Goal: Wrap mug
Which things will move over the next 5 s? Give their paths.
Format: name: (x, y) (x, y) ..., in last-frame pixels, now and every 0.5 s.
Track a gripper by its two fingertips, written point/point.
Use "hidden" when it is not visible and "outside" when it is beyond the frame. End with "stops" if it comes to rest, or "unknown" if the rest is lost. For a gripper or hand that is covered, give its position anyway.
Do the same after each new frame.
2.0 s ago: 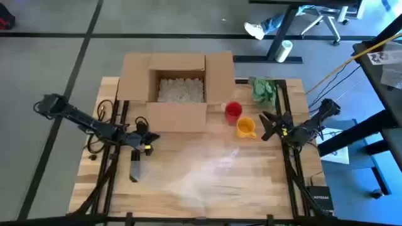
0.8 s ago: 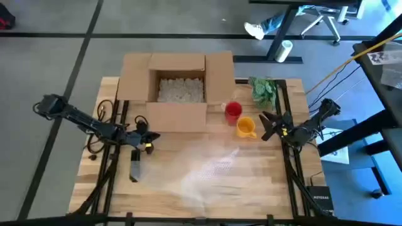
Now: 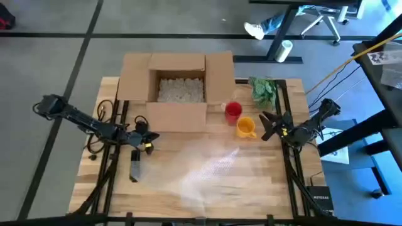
left gripper: (160, 134)/(160, 136) (160, 137)/(160, 139) (159, 140)/(159, 141) (156, 144)/(156, 145) (152, 148)/(152, 150) (149, 153)/(149, 155) (153, 159)/(153, 161) (156, 164)/(156, 166) (159, 169)/(159, 171) (159, 164)/(159, 168) (159, 161)/(158, 168)
right gripper: (259, 115)/(263, 111) (259, 115)/(263, 111) (259, 115)/(263, 111) (259, 115)/(263, 111) (259, 115)/(263, 111) (258, 115)/(263, 112) (257, 118)/(260, 115) (255, 121)/(258, 118) (253, 125)/(255, 122) (246, 134)/(248, 131) (233, 150)/(235, 147)

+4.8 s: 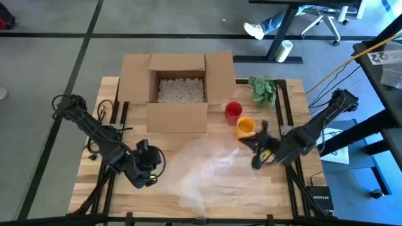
left gripper: (159, 159)/(158, 166) (160, 163)/(158, 171) (162, 162)/(161, 169) (165, 161)/(165, 166) (170, 159)/(169, 162) (167, 158)/(167, 160) (150, 175)/(150, 176) (155, 169)/(155, 171) (161, 158)/(161, 159) (169, 160)/(169, 162) (176, 163)/(176, 164)
right gripper: (238, 140)/(241, 138) (224, 166)/(226, 160) (226, 166)/(228, 160) (227, 167)/(230, 161) (228, 172)/(230, 168) (229, 176)/(231, 174) stops

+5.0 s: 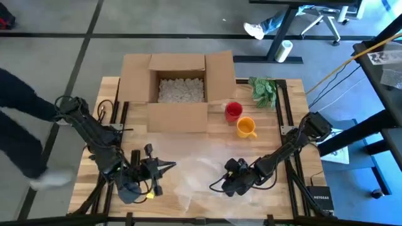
left gripper: (176, 163)/(176, 164) (172, 164)/(171, 167) (170, 168)/(169, 170) (175, 179)/(174, 182) (176, 191)/(176, 194) (178, 203)/(177, 206) (182, 207)/(182, 210) (185, 204)/(185, 206) (179, 195)/(179, 198) (168, 184)/(168, 187) (155, 171)/(155, 173)
right gripper: (227, 176)/(229, 173) (226, 179)/(229, 174) (226, 182)/(228, 174) (224, 181)/(227, 172) (221, 182)/(225, 174) (219, 184)/(222, 176) (214, 184)/(218, 177) (213, 185)/(215, 182) (218, 188)/(220, 185) (224, 191)/(226, 188) (224, 194)/(226, 191)

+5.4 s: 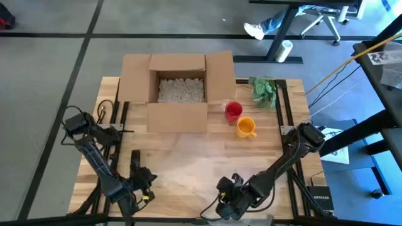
left gripper: (157, 175)/(157, 177) (171, 173)/(171, 175) (172, 174)/(172, 176) (165, 182)/(165, 184) (161, 173)/(161, 175) (161, 166)/(161, 167) (164, 164)/(164, 165) (166, 163)/(166, 164) (167, 161)/(167, 163) stops
right gripper: (221, 193)/(223, 191) (221, 197)/(223, 194) (221, 197)/(224, 194) (227, 193)/(229, 190) (236, 193)/(237, 190) (241, 183)/(243, 181) (244, 162)/(248, 156) (247, 139)/(253, 126) (245, 136)/(249, 126) (243, 132)/(246, 126) (239, 135)/(241, 131)

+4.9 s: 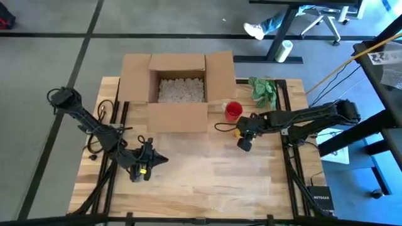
yellow mug: (244, 130) (234, 134) (220, 154) (218, 156) (216, 158) stops
right gripper: (241, 134)/(242, 131) (234, 138)/(236, 135) (219, 158)/(220, 155) (217, 161)/(219, 157) (215, 164)/(217, 158) (214, 168)/(215, 160) (225, 163)/(227, 155) (244, 180)/(248, 172) (258, 196)/(263, 188) (262, 200)/(266, 194) (254, 194)/(256, 191)

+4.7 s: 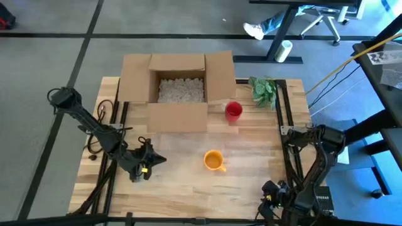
clear bubble wrap sheet: (207, 175) (206, 174) (205, 173) (204, 171) (202, 170) stops
left gripper: (166, 159)/(166, 161) (166, 159)/(166, 161) (166, 159)/(166, 161) (166, 160)/(166, 161) (165, 161)/(165, 163) (165, 161)/(165, 163) (166, 162)/(166, 164) (169, 162)/(169, 164) (176, 162)/(176, 164) (186, 162)/(186, 165) (199, 164)/(199, 168)
right gripper: (261, 200)/(264, 196) (248, 190)/(251, 187) (236, 180)/(237, 177) (222, 170)/(223, 167) (207, 160)/(209, 158) (204, 159)/(205, 156) stops

